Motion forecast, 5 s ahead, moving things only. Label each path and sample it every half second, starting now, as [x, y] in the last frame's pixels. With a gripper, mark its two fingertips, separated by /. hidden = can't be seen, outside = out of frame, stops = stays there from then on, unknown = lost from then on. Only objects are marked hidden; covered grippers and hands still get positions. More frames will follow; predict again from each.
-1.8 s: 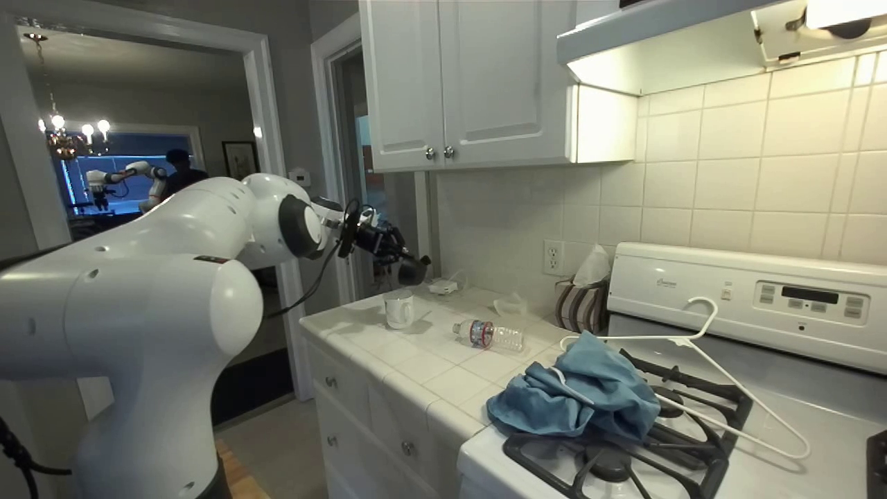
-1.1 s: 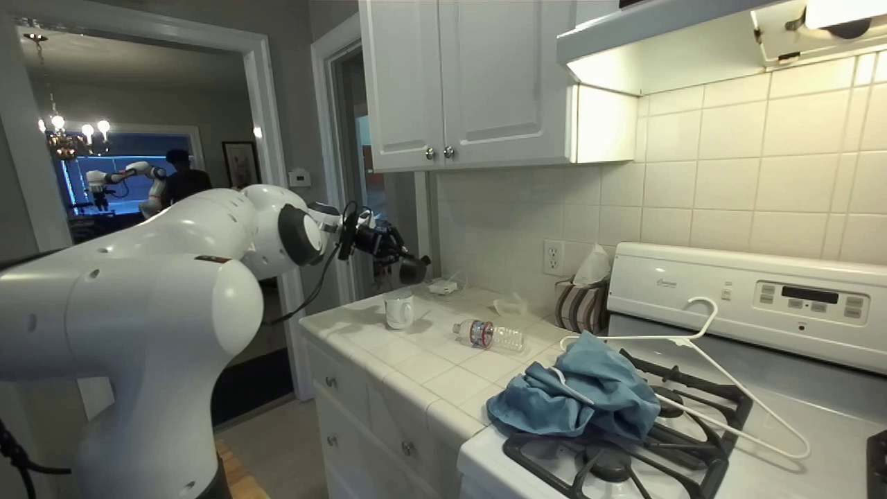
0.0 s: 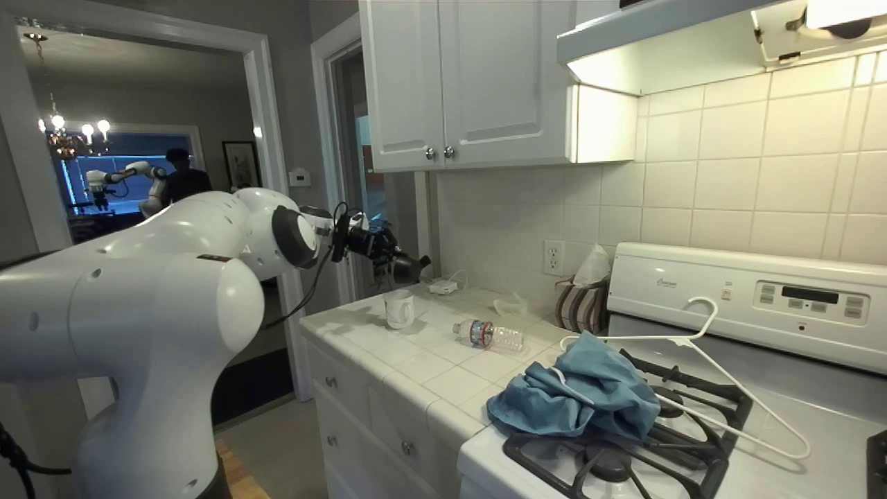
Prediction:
black measuring cup: [407, 270] [407, 270] [407, 269] [405, 267] [403, 266] [404, 264] [407, 263] [417, 265] [422, 268] [424, 270] [429, 268]
gripper: [405, 254]/[405, 254] [404, 252]/[404, 252] [404, 250]/[404, 251] [401, 249]/[401, 250] [400, 248]/[400, 248] [400, 247]/[400, 247] [404, 245]/[404, 246] [418, 248]/[418, 249] [425, 257]/[424, 257] [427, 263]/[427, 264] [430, 263]/[430, 263]

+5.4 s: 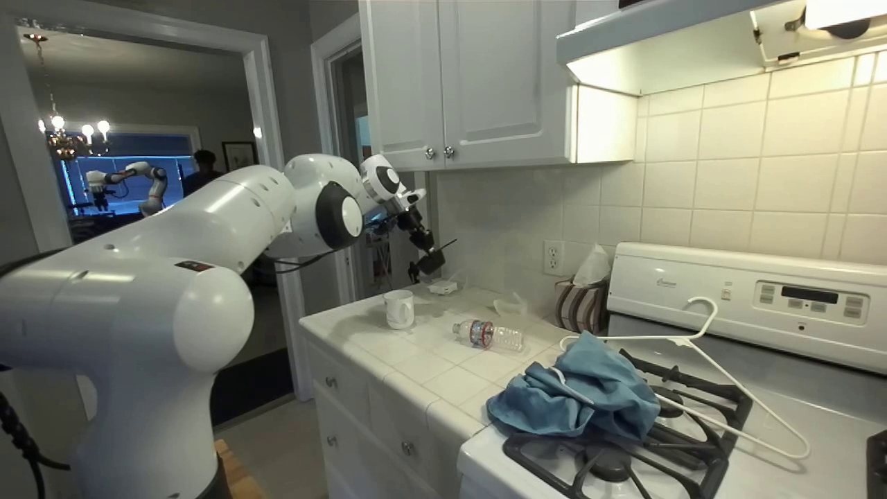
black measuring cup: [432, 259] [435, 259] [436, 260] [438, 264] [443, 271] [447, 280] [453, 283] [459, 287] [461, 292] stops
gripper: [435, 256]/[435, 256] [438, 258]/[438, 258] [440, 260]/[440, 259] [440, 262]/[440, 262] [445, 269]/[445, 269] [448, 279]/[448, 279] [454, 284]/[454, 284] [459, 289]/[459, 289] [461, 297]/[461, 296] stops

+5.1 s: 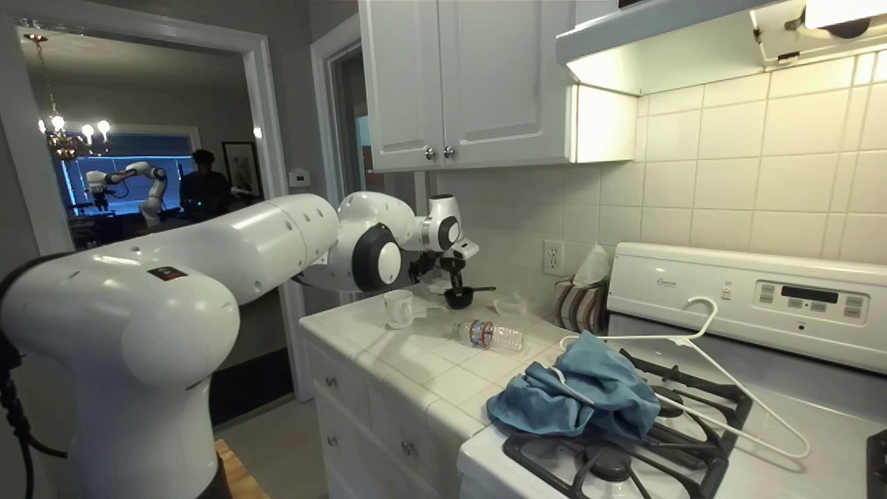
gripper: [460, 299]/[460, 299] [461, 301]/[460, 298] [458, 302]/[456, 291] [457, 301]/[451, 290] [454, 290]/[442, 288] [453, 282]/[439, 281] [454, 282]/[440, 281] [451, 289]/[435, 288] [452, 292]/[436, 289] [457, 292]/[441, 290] [454, 276]/[435, 279]

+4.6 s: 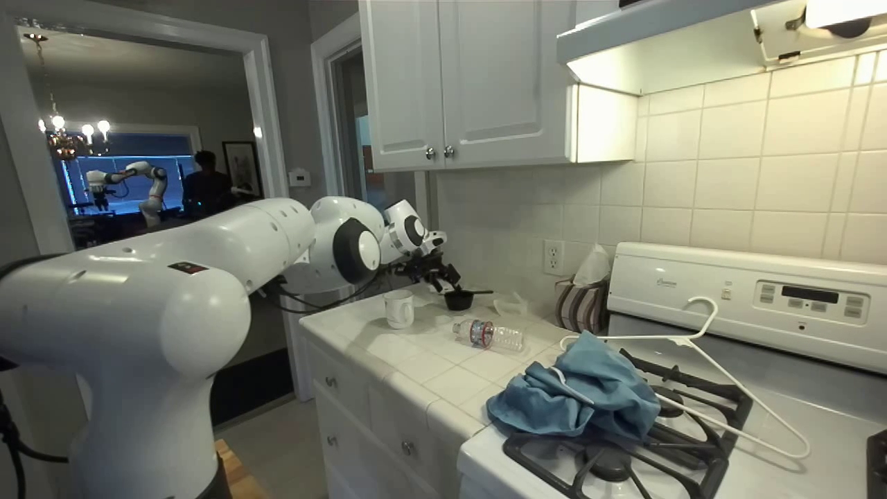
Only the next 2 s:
gripper: [458, 289]/[441, 289] [452, 273]/[433, 276] [435, 261]/[414, 263] [430, 262]/[409, 261] [409, 271]/[387, 272]

